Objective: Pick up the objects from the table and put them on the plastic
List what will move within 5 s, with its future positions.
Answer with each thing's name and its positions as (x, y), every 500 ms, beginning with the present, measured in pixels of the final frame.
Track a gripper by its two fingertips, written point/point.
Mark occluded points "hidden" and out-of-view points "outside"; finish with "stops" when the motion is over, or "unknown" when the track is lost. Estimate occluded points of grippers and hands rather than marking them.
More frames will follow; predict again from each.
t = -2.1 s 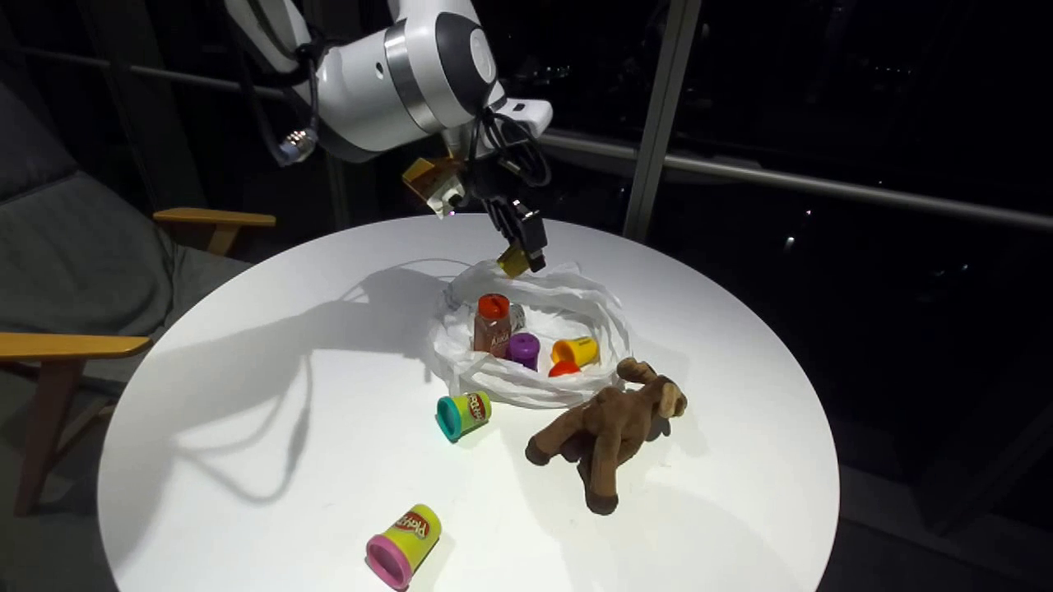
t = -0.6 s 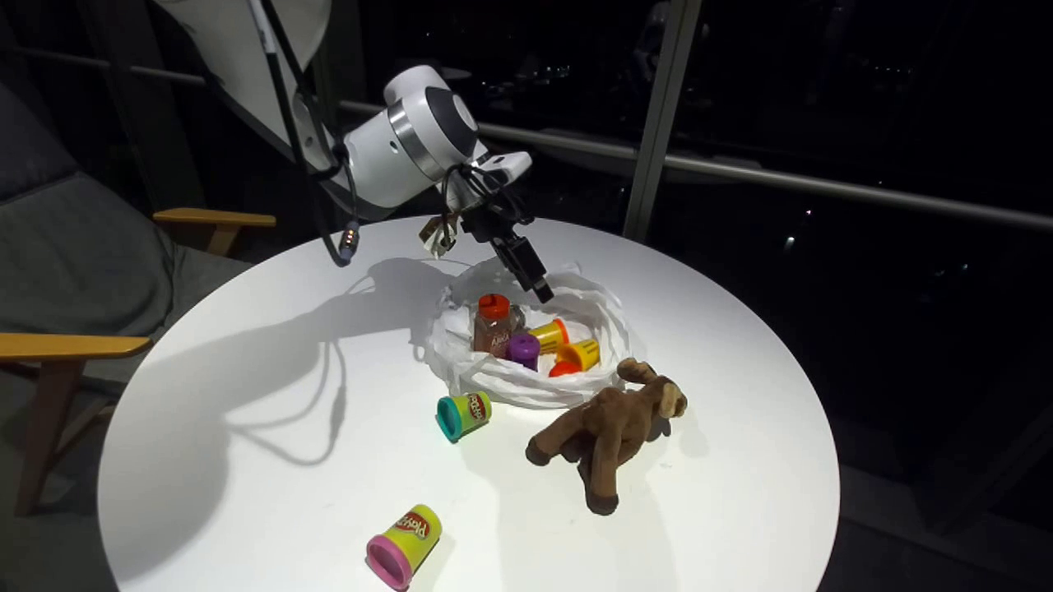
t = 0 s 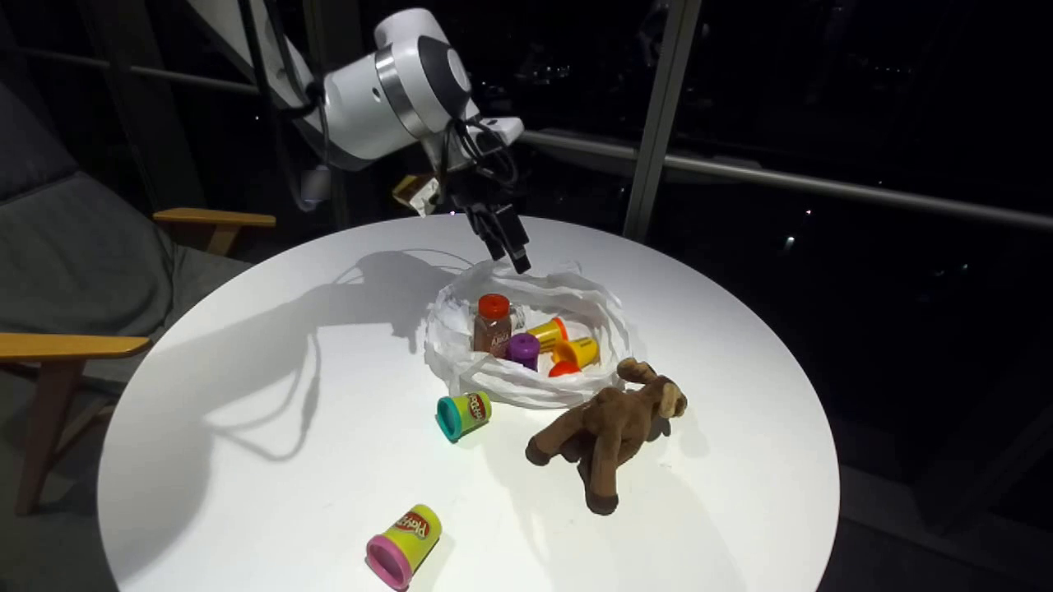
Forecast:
Play-Doh tub with teal lid: (464, 414) (464, 414) (464, 414) (464, 414) (464, 414) (464, 414) (464, 414) (465, 416) (465, 419) (476, 395) (517, 326)
gripper: (524, 269)/(500, 258) (462, 253)/(425, 244) (423, 339)/(373, 319) (420, 477)/(369, 433) (433, 468)/(385, 420) (450, 428)/(404, 386) (456, 419)/(412, 381) (468, 433)/(426, 398) (471, 428)/(447, 409) (472, 426)/(447, 406) (531, 329)/(506, 308)

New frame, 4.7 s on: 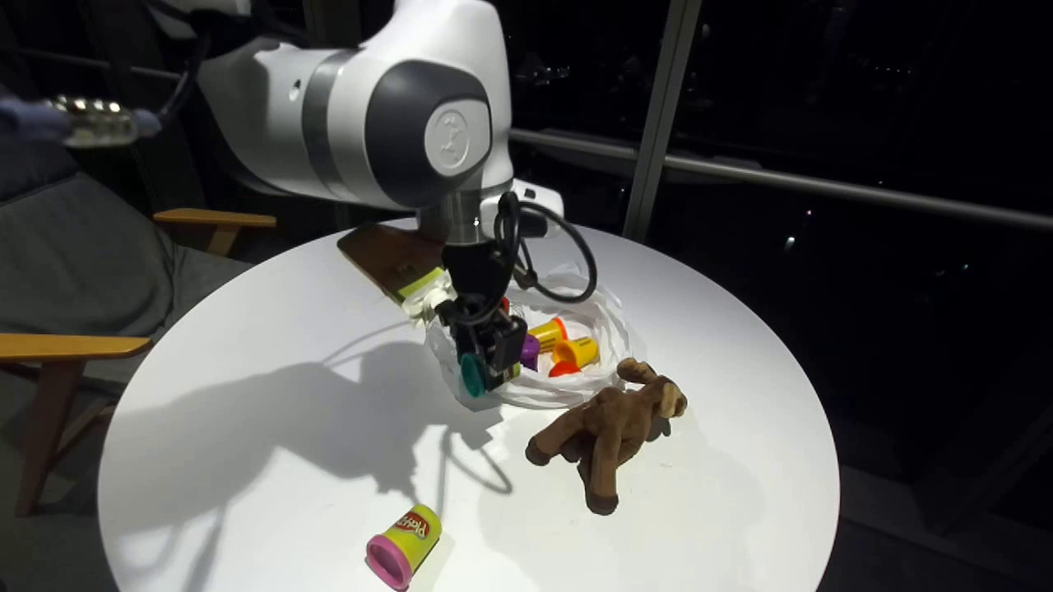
Play-Doh tub with teal lid: (489, 370) (541, 288) (540, 294) (534, 307) (539, 316) (546, 345) stops
gripper: (494, 384)/(469, 363) (548, 300)/(524, 281) (558, 267)/(536, 252) (539, 313)/(519, 300) (545, 318)/(526, 304) (544, 284)/(511, 263) (493, 278)/(456, 253) (436, 367)/(390, 332) (344, 553)/(271, 507) (387, 556)/(305, 517) (399, 533)/(320, 505)

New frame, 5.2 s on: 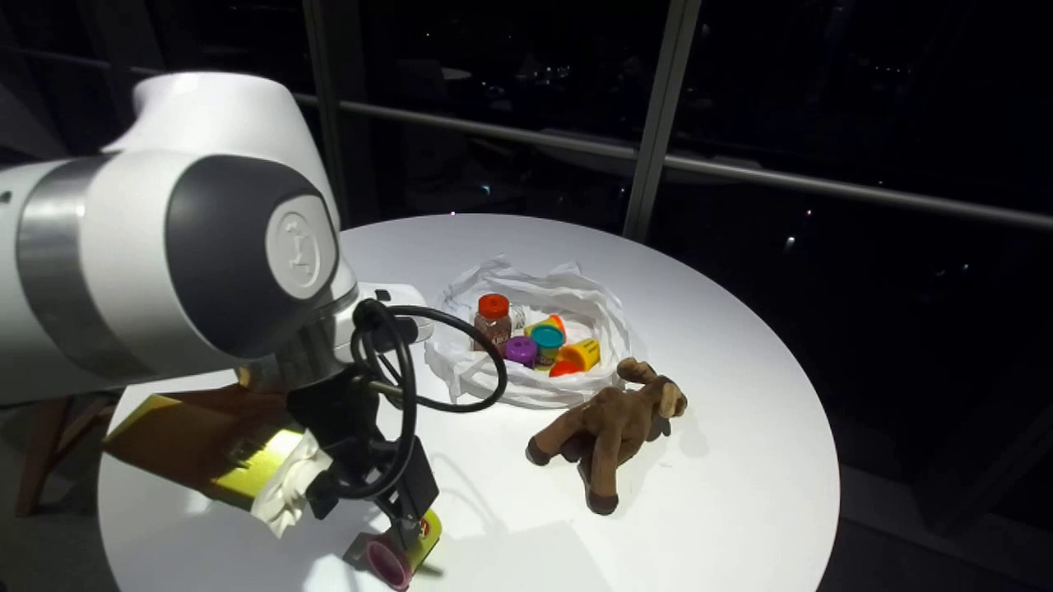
Play-Doh tub with pink lid: (403, 546) (403, 546) (392, 525) (413, 493) (406, 514) (403, 545) (406, 533) (407, 528) stops
gripper: (408, 535)/(329, 510) (401, 552)/(327, 530) (383, 568)/(353, 556) (388, 569)/(367, 557) (425, 555)/(373, 517) (413, 527)/(367, 471) (396, 554)/(366, 485) (399, 546)/(382, 474) (394, 563)/(386, 489) (408, 561)/(403, 490) (421, 555)/(420, 484)

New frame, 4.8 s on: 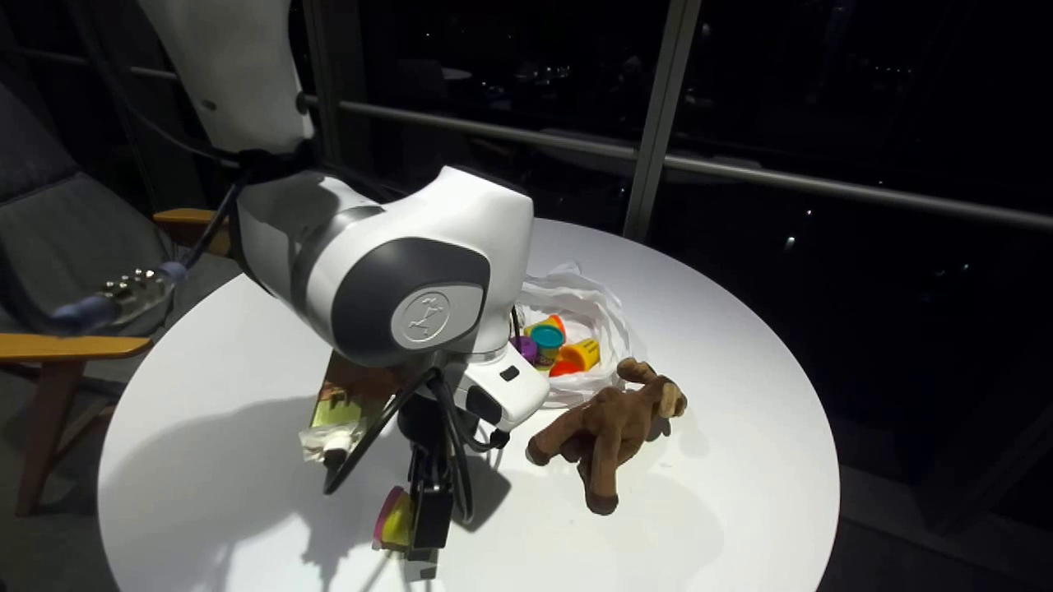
Play-Doh tub with pink lid: (405, 523) (405, 524) (415, 508) (441, 466) (505, 323) (514, 303) (523, 284) (532, 274) (543, 304) stops
gripper: (420, 554)/(416, 483) (416, 557)/(419, 487) (413, 540)/(416, 506) (446, 509)/(445, 476) (525, 334)/(510, 317) (525, 257)/(508, 246) (538, 270)/(520, 261) (547, 279)/(523, 267) (575, 263)/(534, 244) (638, 324)/(591, 299) (652, 401)/(594, 365)

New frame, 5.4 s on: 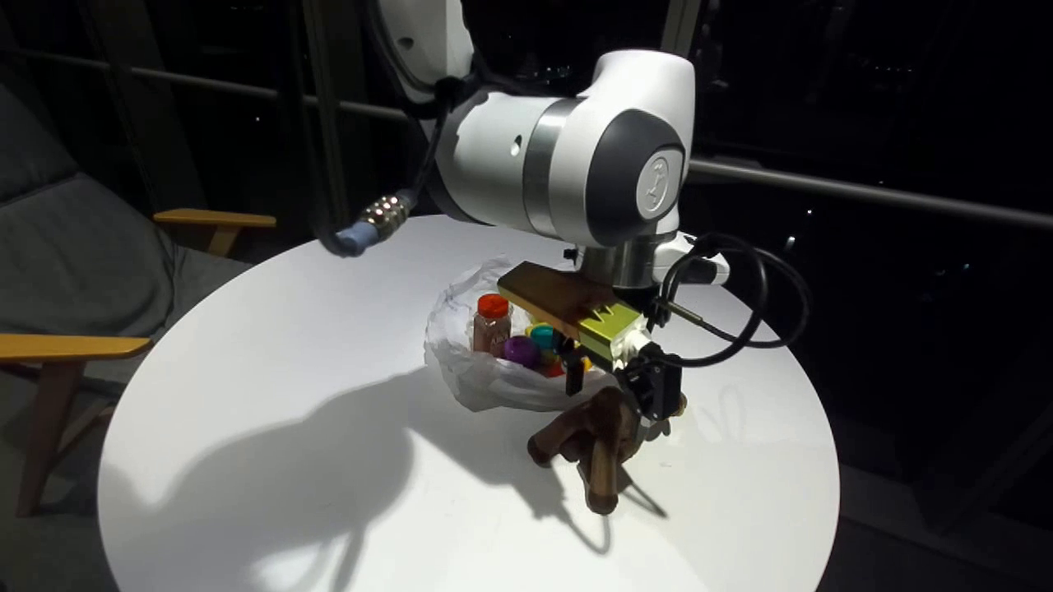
brown plush animal: (610, 428) (610, 428) (616, 428) (623, 429) (601, 346) (564, 221) (517, 187) (501, 225) (512, 243) (518, 264) (514, 276)
gripper: (637, 437)/(577, 396) (627, 432)/(567, 393) (617, 431)/(578, 410) (617, 434)/(607, 429) (616, 396)/(607, 392) (570, 227)/(561, 224) (496, 178)/(489, 176) (498, 225)/(492, 222) (509, 244)/(503, 242) (520, 264)/(513, 262) (517, 277)/(510, 275)

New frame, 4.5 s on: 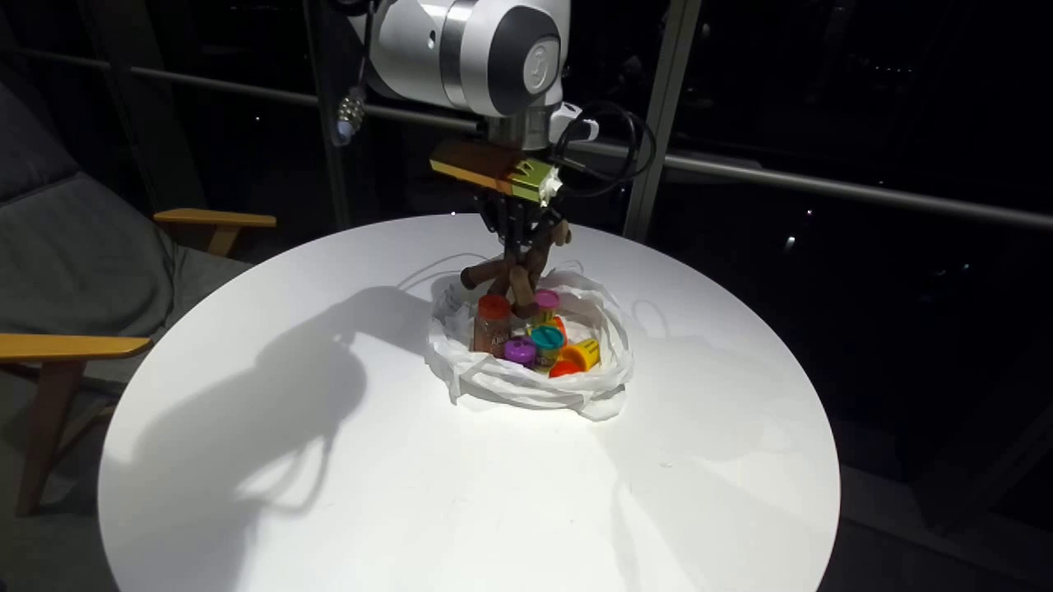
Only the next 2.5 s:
brown plush animal: (518, 263) (515, 275) (511, 288) stops
gripper: (519, 263)/(512, 261) (518, 276)/(511, 274) (509, 294)/(501, 291) (509, 302)/(495, 295) (539, 284)/(494, 265) (545, 224)/(483, 207)

